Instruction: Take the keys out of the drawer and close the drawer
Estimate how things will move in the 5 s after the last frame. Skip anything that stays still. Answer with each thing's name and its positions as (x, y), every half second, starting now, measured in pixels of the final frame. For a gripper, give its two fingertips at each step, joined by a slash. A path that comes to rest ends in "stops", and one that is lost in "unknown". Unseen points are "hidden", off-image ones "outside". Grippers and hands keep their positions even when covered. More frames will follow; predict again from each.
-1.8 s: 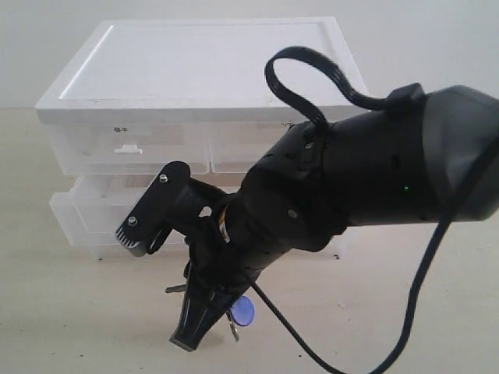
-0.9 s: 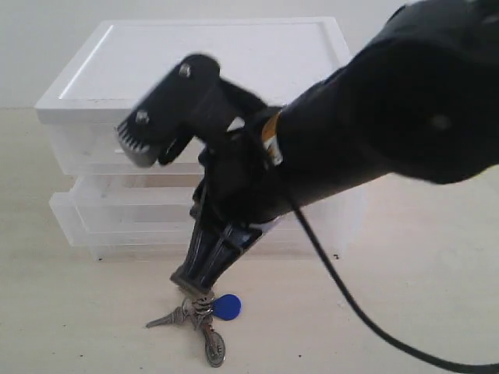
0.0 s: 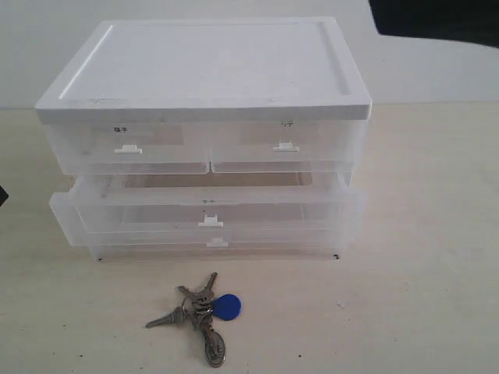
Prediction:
robot's left gripper: (3, 184)/(6, 186) outside outside outside outside stops
robot's right gripper: (373, 8)/(373, 7) (381, 12)/(381, 11) (381, 12)/(381, 12) (379, 5)/(380, 5) (379, 4)/(379, 3) (379, 3)/(379, 3) outside (336, 205)/(336, 205) (252, 280)/(252, 280) (225, 247)/(226, 247) (234, 203)/(234, 203)

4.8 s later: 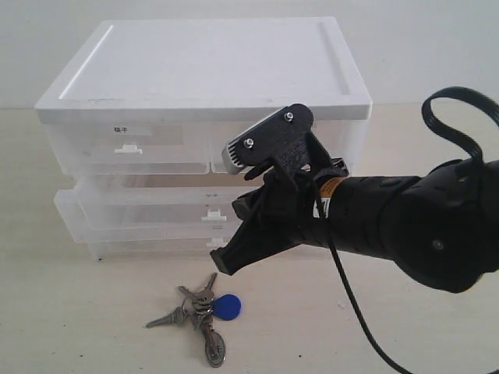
wide clear plastic drawer: (212, 201) (212, 196) (212, 191) (213, 186) (216, 182) stops
wide clear plastic drawer: (215, 232) (215, 232) (215, 232) (216, 232) (218, 229) (218, 228) (220, 224) (221, 221) stops
robot's right gripper: (238, 206)/(238, 206) (231, 201)/(231, 201) (249, 186)/(249, 186) (251, 203)/(251, 203) (262, 183)/(262, 183) (233, 255)/(233, 254) (248, 236)/(248, 236) (259, 225)/(259, 225) (254, 240)/(254, 240) (186, 334)/(186, 334) (204, 323)/(204, 323)

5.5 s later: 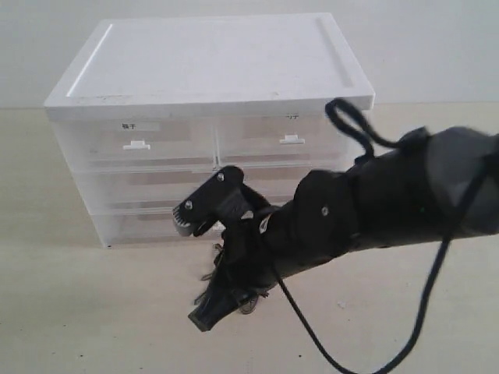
robot's right gripper: (220, 277)/(220, 277) (302, 137)/(302, 137) outside outside outside outside outside outside outside outside outside

